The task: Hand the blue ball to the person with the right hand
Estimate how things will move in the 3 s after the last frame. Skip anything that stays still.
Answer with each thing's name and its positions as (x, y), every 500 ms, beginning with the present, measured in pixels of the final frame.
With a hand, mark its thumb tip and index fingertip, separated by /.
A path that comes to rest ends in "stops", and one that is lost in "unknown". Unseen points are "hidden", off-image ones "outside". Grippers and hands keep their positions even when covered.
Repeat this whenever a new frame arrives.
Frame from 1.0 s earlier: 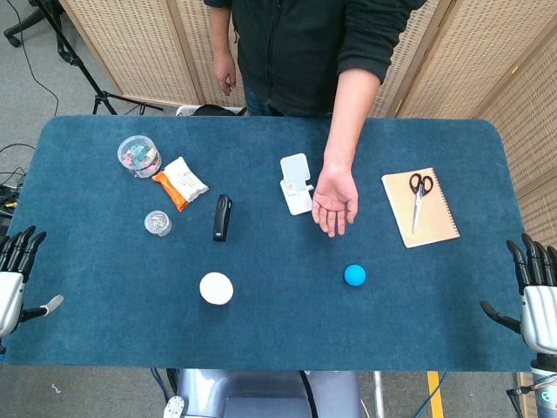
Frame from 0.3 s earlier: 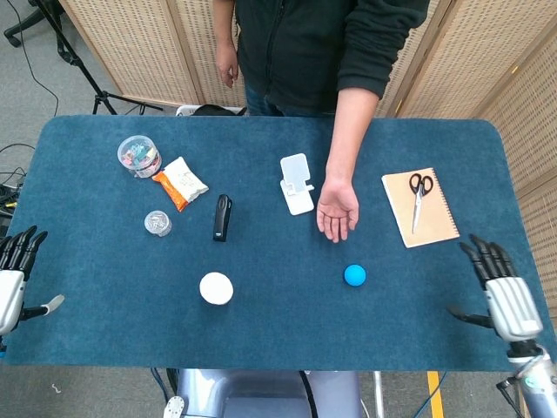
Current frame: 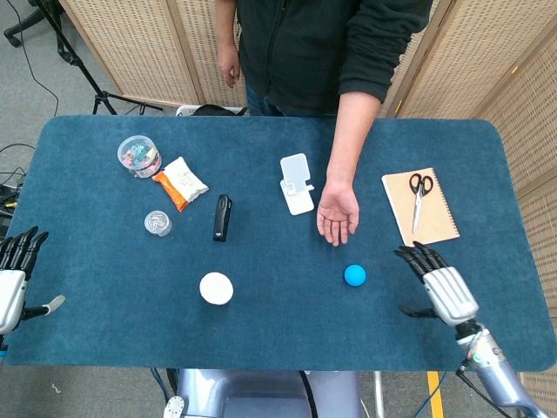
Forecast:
blue ball: (354, 275) (354, 275) (355, 276) (356, 270) (344, 239) (331, 226) (329, 220)
right robot hand: (400, 307)/(394, 252) (371, 300)/(363, 257) (353, 293)/(349, 261) (352, 283)/(350, 256) (339, 254)/(337, 221) (327, 243)/(323, 198) (340, 239)/(335, 181)

